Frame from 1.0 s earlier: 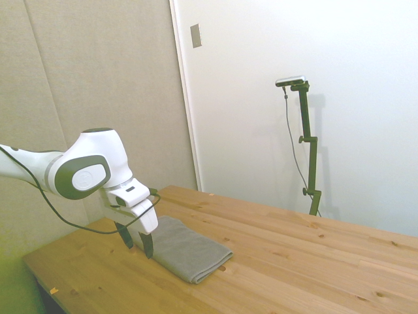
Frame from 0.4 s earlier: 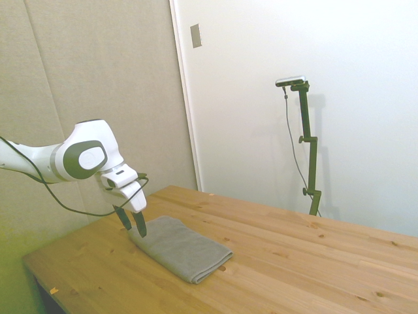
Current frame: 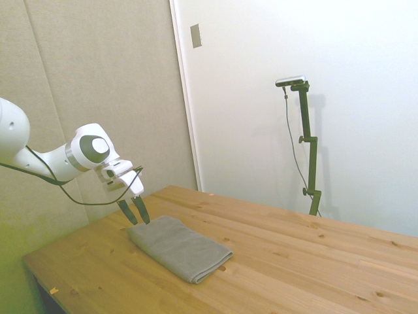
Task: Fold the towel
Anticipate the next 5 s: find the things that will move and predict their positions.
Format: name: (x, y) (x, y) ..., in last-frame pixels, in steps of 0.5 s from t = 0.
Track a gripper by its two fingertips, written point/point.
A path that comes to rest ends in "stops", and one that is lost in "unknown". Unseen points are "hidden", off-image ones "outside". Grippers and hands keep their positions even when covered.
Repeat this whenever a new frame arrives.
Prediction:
gripper: (147, 222)/(136, 222) (143, 216)/(134, 219) (143, 220)/(135, 223) (142, 222)/(134, 226) (145, 225)/(138, 229) (151, 226)/(144, 231) (151, 227)/(143, 231) (152, 230)/(146, 232) (145, 231)/(143, 231) (150, 215)/(150, 215) (159, 214)/(159, 214)

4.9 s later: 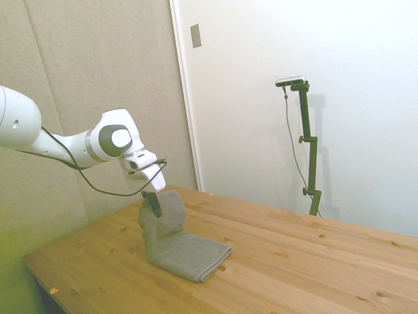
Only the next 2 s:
gray towel: (180, 240) (185, 241) (193, 250) (195, 253) (197, 256)
gripper: (158, 215)/(157, 215) (170, 215)/(170, 215) (189, 237)/(188, 237) (202, 241)/(199, 239) (200, 234)/(189, 227)

